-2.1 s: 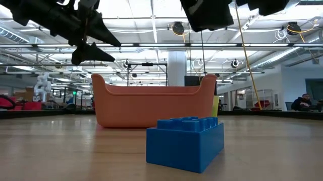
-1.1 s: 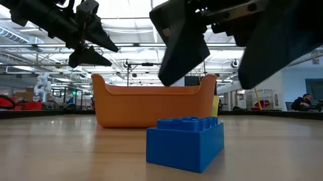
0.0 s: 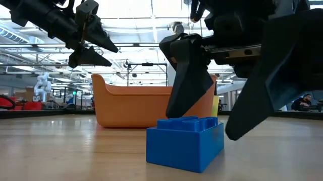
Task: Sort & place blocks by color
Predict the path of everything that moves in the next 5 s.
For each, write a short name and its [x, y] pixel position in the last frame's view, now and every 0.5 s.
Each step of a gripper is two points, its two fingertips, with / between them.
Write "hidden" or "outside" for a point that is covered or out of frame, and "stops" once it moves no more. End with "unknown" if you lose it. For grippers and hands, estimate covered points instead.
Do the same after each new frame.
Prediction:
blue toy block: [185, 143] [189, 144] [193, 132] [165, 0] [143, 30] [144, 51] [140, 60] hidden hidden hidden hidden
robot's left gripper: [112, 64]/[118, 52] [112, 64]/[118, 52] [112, 64]/[118, 52] [114, 62]/[119, 49] [115, 57]/[120, 45] [116, 56]/[120, 44] [116, 56]/[121, 44] [116, 56]/[121, 44] [116, 56]/[121, 44] [115, 55]/[120, 43] [121, 34]/[121, 15]
robot's right gripper: [236, 117]/[180, 108] [228, 122]/[187, 115] [222, 100]/[195, 97] outside [145, 31]/[146, 32] [146, 48]/[148, 48] [142, 71]/[144, 71] [143, 80]/[147, 80] [143, 80]/[150, 80] [142, 57]/[146, 60] [163, 39]/[164, 40]

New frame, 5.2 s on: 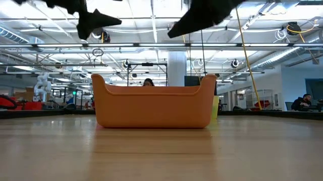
robot's left gripper: [122, 22]/[122, 0] [65, 27]/[76, 13] outside outside outside outside outside outside outside outside [114, 34]/[120, 26]
robot's right gripper: [171, 35]/[173, 35] [198, 5]/[198, 15] outside outside outside outside outside outside outside outside outside

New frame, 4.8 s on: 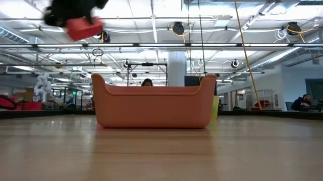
robot's left gripper: [82, 39]/[88, 30] [139, 57]/[146, 50] [144, 80]/[157, 71] [98, 58]/[107, 44] outside outside outside outside outside outside outside

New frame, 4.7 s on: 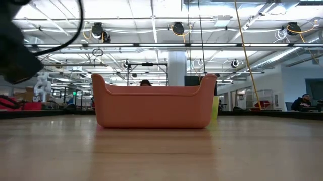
green toy block: hidden [88, 42] [134, 42] [168, 60] hidden hidden hidden hidden hidden hidden hidden
robot's left gripper: outside [21, 67]/[28, 58] [149, 36]/[153, 31] [171, 56]/[175, 53] [170, 71]/[176, 67] [168, 66]/[178, 58] [160, 27]/[165, 20] [133, 24]/[133, 20] [119, 36]/[119, 36] [103, 46]/[103, 46] [87, 53]/[87, 53]
robot's right gripper: outside outside outside outside outside outside [221, 4]/[224, 8] [218, 20]/[220, 26] [203, 32]/[203, 33] [219, 35]/[219, 35] [245, 43]/[245, 43]

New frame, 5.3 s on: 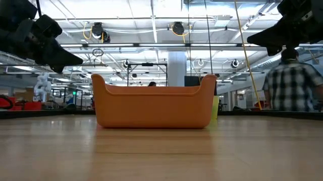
robot's left gripper: [82, 62]/[82, 62] [79, 62]/[79, 62] [78, 60]/[78, 60] [79, 60]/[79, 60] [82, 53]/[82, 53] stops
robot's right gripper: [249, 39]/[249, 39] [254, 34]/[254, 34] [257, 41]/[257, 41] [255, 45]/[255, 45] [255, 48]/[255, 48] stops

